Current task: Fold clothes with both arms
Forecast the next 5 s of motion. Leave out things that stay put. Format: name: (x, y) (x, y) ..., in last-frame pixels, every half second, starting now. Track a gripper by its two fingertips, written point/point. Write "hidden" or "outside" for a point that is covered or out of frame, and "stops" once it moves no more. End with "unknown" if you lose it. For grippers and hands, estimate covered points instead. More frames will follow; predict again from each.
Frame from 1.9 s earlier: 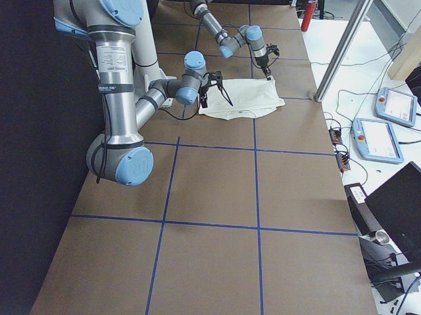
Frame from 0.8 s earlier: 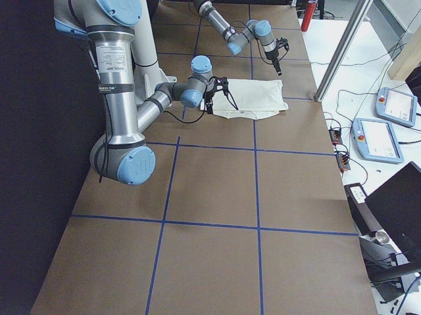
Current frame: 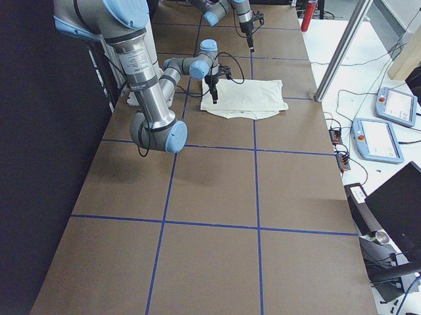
robot's left gripper: (253, 45)/(253, 53) (249, 46)/(249, 53) (247, 47)/(247, 54) (246, 48)/(246, 55) (246, 48)/(246, 55) stops
robot's right gripper: (212, 94)/(215, 103) (210, 97)/(213, 106) (207, 102)/(210, 110) (206, 104)/(209, 112) (206, 106)/(209, 114) (208, 108)/(211, 116) (211, 113)/(215, 121) (216, 111)/(220, 120) (226, 97)/(230, 106) (224, 101)/(228, 110) (220, 105)/(224, 114)

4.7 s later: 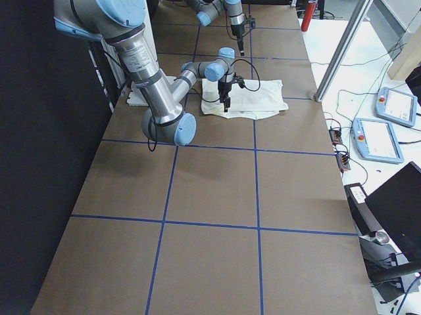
robot's left gripper: (243, 50)/(243, 56) (243, 50)/(243, 56) (243, 50)/(243, 56) (242, 50)/(243, 56) (237, 53)/(238, 59) (212, 70)/(215, 76) (204, 76)/(207, 82) (205, 79)/(208, 84) (206, 80)/(208, 84) stops
robot's right gripper: (222, 103)/(226, 112) (220, 107)/(224, 115) (225, 113)/(228, 121) (232, 118)/(235, 127) (237, 100)/(240, 110) (233, 89)/(236, 101) stops

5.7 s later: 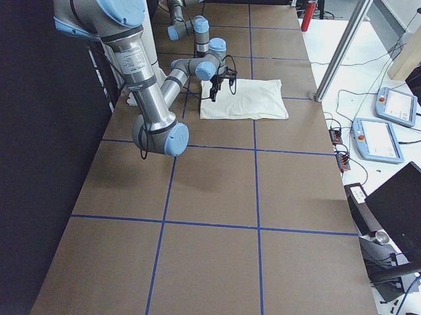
cream cloth garment: (243, 100) (243, 100) (243, 100) (243, 100) (243, 100) (241, 98) (238, 96) (236, 95) (233, 94) (230, 94) (234, 94)
robot's left gripper: (206, 80)/(206, 80) (205, 80)/(205, 80) (205, 80)/(206, 80) (206, 80)/(206, 80) (206, 80)/(206, 80) (206, 80)/(206, 80) (205, 77)/(205, 77) (192, 68)/(192, 68) (185, 67)/(185, 67) (207, 63)/(207, 64) (232, 66)/(232, 66)
robot's right gripper: (219, 90)/(214, 101) (211, 100)/(203, 109) (209, 105)/(201, 114) (209, 107)/(201, 115) (207, 109)/(202, 114) (205, 109)/(205, 109) (206, 102)/(206, 102) (194, 90)/(193, 91) (190, 85)/(190, 86) (211, 87)/(211, 87) (238, 91)/(238, 91)

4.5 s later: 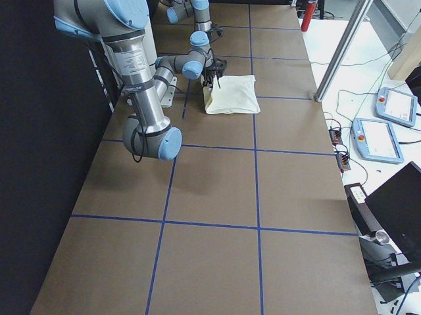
cream cloth garment: (230, 94) (235, 95) (240, 95) (243, 96) stops
robot's left gripper: (210, 64)/(210, 64) (234, 66)/(234, 66) (247, 73)/(247, 74) (259, 66)/(263, 71) (260, 57)/(265, 62) (258, 55)/(262, 59) (256, 54)/(261, 59) (256, 54)/(260, 59) (251, 53)/(255, 57) (236, 61)/(240, 64) (225, 72)/(228, 74)
robot's right gripper: (214, 87)/(214, 87) (240, 91)/(240, 92) (254, 97)/(253, 97) (263, 93)/(260, 101) (254, 86)/(252, 98) (249, 92)/(248, 103) (259, 100)/(261, 109) (270, 105)/(273, 114) (281, 105)/(285, 115) (289, 111)/(295, 123) (292, 115)/(298, 128)

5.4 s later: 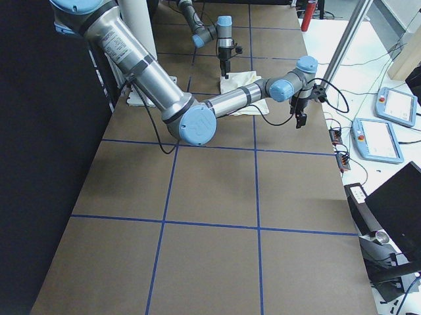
robot's left gripper: (224, 77)/(227, 80) (225, 80)/(228, 83) (226, 78)/(229, 81) (236, 60)/(239, 62) (246, 33)/(246, 38) (251, 4)/(248, 11) outside/(238, 6) outside/(241, 1) outside stops
robot's right gripper: (292, 114)/(298, 128) (292, 113)/(298, 126) (291, 113)/(297, 127) (288, 123)/(293, 137) (280, 148)/(287, 164) (267, 170)/(274, 191) (254, 179)/(261, 201) (246, 193)/(250, 216) (244, 199)/(247, 223) (239, 206)/(241, 231) (238, 215)/(239, 241)

